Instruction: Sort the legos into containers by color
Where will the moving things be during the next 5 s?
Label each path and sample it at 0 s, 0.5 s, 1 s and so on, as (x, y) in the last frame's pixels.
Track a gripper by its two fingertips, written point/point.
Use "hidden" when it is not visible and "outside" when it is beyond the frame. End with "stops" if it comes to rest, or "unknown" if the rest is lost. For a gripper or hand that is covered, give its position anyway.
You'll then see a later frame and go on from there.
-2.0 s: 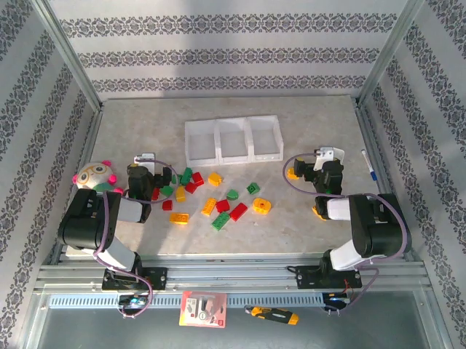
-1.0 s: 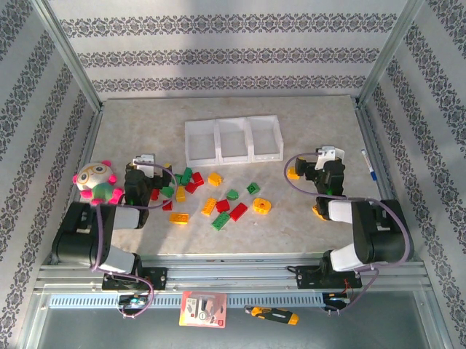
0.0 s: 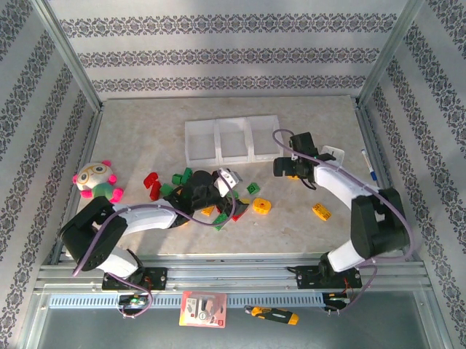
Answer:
small rounded yellow brick: (293, 173) (291, 170) (289, 166) hidden hidden hidden hidden (256, 132) stops
robot's left gripper: (234, 179)/(248, 200) (236, 178)/(250, 198) (232, 176)/(248, 197) (226, 175)/(243, 195) (220, 175)/(240, 192) (222, 164)/(243, 179) (222, 184)/(237, 196) (226, 193)/(235, 200) (226, 195)/(232, 198) (227, 137)/(234, 139) (225, 133)/(241, 139)
robot's right gripper: (280, 168)/(305, 168) (287, 170)/(300, 172) (288, 170)/(297, 172) (268, 139)/(278, 139) (255, 131)/(273, 133) (263, 160)/(284, 157) (270, 184)/(292, 180) (270, 185)/(291, 181) (269, 184)/(291, 180) (267, 179)/(289, 174) (267, 177)/(289, 172)

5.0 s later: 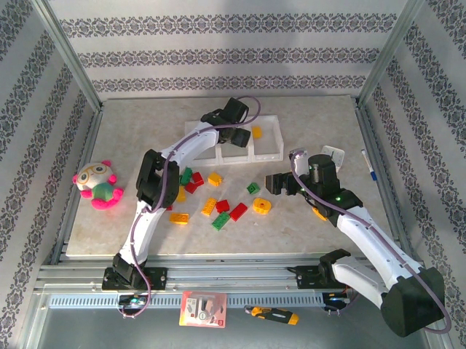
red square brick: (222, 206) (222, 206) (222, 206) hidden hidden hidden hidden (209, 142) stops
robot's left gripper: (225, 133)/(241, 139) (207, 139)/(231, 149) (202, 180)/(222, 193) (216, 198)/(228, 208) (218, 201)/(224, 207) (211, 154)/(218, 157) (195, 133)/(203, 134) (194, 130)/(215, 140) (196, 152)/(213, 169) (196, 164)/(211, 184) (195, 165)/(210, 186)
robot's right gripper: (267, 177)/(289, 172) (263, 182)/(284, 175) (258, 179)/(280, 173) (258, 179)/(279, 172) (258, 179)/(279, 172) (257, 177)/(279, 170) (256, 176)/(278, 169) (260, 180)/(283, 171) (257, 196)/(278, 185) (250, 211)/(269, 199) (257, 211)/(268, 206)

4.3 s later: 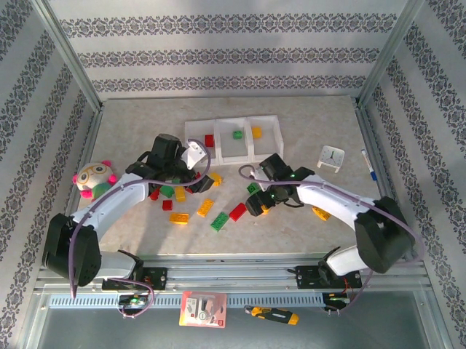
yellow oval brick: (261, 206) hidden hidden hidden hidden (261, 141) hidden hidden hidden (261, 141) (261, 141)
red curved brick: hidden hidden hidden hidden hidden hidden (150, 178) (149, 173) (147, 168) (181, 146) (203, 141)
robot's left gripper: (197, 160)/(212, 179) (195, 166)/(210, 187) (195, 166)/(210, 187) (196, 167)/(210, 186) (190, 166)/(208, 182) (161, 163)/(186, 170) (145, 167)/(167, 175) (146, 175)/(156, 178) (146, 171)/(151, 173) (177, 139)/(182, 140) (200, 131)/(206, 133)
robot's right gripper: (252, 207)/(272, 194) (254, 212)/(269, 203) (259, 207)/(268, 203) (256, 140)/(266, 139) (251, 130)/(268, 129) (235, 148)/(256, 138) (212, 179)/(229, 163) (213, 181)/(230, 165) (214, 181)/(231, 165) (220, 175)/(239, 162) (227, 176)/(248, 164)

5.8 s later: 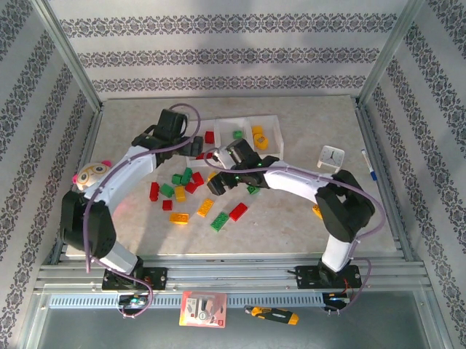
yellow square brick: (215, 179) (215, 179) (215, 179) hidden (268, 148) hidden hidden hidden hidden hidden (269, 148)
robot's left gripper: (170, 140)/(196, 144) (153, 170)/(180, 169) (158, 167)/(184, 166) (195, 160)/(216, 172) (218, 159)/(236, 175) (207, 155)/(228, 169) (163, 167)/(190, 170) (155, 191)/(172, 180) (162, 194)/(169, 188) (172, 166)/(178, 162) (215, 128)/(222, 127)
robot's right gripper: (212, 185)/(229, 171) (206, 183)/(217, 173) (210, 180)/(216, 175) (233, 147)/(241, 145) (264, 135)/(272, 135) (260, 127)/(279, 127) (231, 151)/(250, 142) (222, 162)/(241, 151) (222, 163)/(241, 152) (230, 160)/(249, 150) (255, 159)/(276, 154)

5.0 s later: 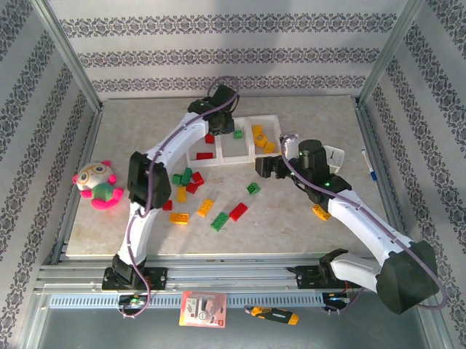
yellow brick with black stripes: (321, 212) (321, 212) (321, 212) (321, 212) (313, 210) (311, 210) (311, 210) (308, 209) (307, 208) (294, 189) (278, 164)
robot's left gripper: (218, 128)/(224, 128) (220, 136)/(240, 137) (239, 139)/(260, 151) (264, 167)/(273, 188) (270, 170)/(275, 193) (270, 170)/(274, 194) (269, 172)/(273, 196) (267, 173)/(272, 196) (267, 172)/(272, 196) (256, 176)/(263, 199) (235, 179)/(247, 201)
robot's right gripper: (257, 159)/(279, 154) (276, 158)/(299, 159) (313, 179)/(337, 192) (313, 197)/(334, 213) (313, 201)/(329, 215) (311, 199)/(328, 214) (305, 199)/(321, 212) (301, 200)/(317, 212) (301, 202)/(314, 211) (295, 191)/(308, 199) (267, 143)/(280, 149)

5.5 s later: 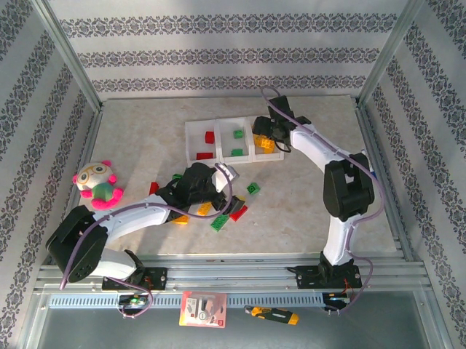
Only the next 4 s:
green square brick: (253, 188) (253, 188) (253, 188) (253, 188) (251, 187) hidden hidden hidden (238, 140)
robot's left gripper: (228, 178)/(243, 198) (237, 175)/(252, 193) (244, 183)/(255, 199) (250, 187)/(255, 195) (249, 186)/(252, 191) (229, 154)/(234, 157) (227, 138)/(234, 141) (213, 134)/(236, 144) (169, 164)/(195, 170)
robot's right gripper: (259, 128)/(278, 134) (267, 131)/(291, 134) (281, 153)/(305, 155) (281, 157)/(304, 159) (278, 159)/(301, 161) (269, 162)/(291, 162) (266, 162)/(290, 161) (254, 178)/(275, 171) (229, 188)/(247, 173)

